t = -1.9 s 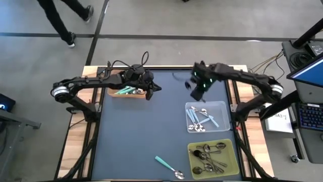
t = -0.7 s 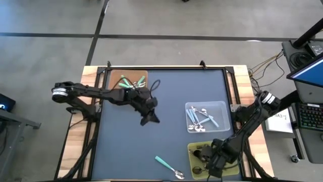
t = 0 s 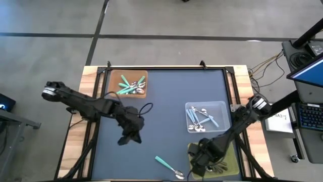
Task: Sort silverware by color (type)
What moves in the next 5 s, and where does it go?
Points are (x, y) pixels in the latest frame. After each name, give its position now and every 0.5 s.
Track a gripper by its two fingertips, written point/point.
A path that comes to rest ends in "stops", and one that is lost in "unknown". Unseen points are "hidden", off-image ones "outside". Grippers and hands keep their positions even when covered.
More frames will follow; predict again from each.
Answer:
teal-handled spoon: (170, 168) (170, 168) (170, 168) (170, 168) (170, 168) (171, 159) (164, 143) (154, 120) (138, 91) (125, 76) (123, 84)
robot's left gripper: (141, 143)/(141, 143) (142, 147)/(141, 147) (151, 155)/(148, 159) (166, 161)/(163, 166) (164, 159)/(161, 164) (162, 154)/(162, 156) (158, 146)/(158, 148) (146, 122)/(146, 124) (125, 87)/(126, 89) (120, 79)/(122, 80) (128, 77)/(130, 78)
robot's right gripper: (199, 162)/(199, 159) (192, 160)/(194, 158) (200, 160)/(201, 157) (206, 159)/(207, 155) (207, 158)/(208, 155) (208, 158)/(208, 154) (209, 157)/(209, 153) (202, 145)/(202, 141) (193, 125)/(193, 122) (183, 113)/(184, 111) (181, 112)/(183, 110)

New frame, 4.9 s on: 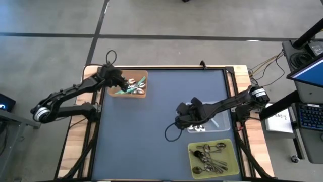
robot's left gripper: (125, 79)/(127, 81) (132, 73)/(133, 75) (124, 84)/(123, 86) (133, 102)/(133, 104) (138, 115)/(138, 117) (141, 115)/(142, 118) (144, 119)/(145, 123) (144, 123)/(144, 127) (142, 125)/(142, 128) (131, 112)/(132, 115) (128, 106)/(128, 109)
robot's right gripper: (182, 112)/(183, 109) (183, 111)/(184, 109) (192, 109)/(194, 107) (201, 110)/(202, 109) (202, 110)/(203, 109) (201, 110)/(202, 108) (202, 105)/(202, 104) (205, 101)/(205, 101) stops

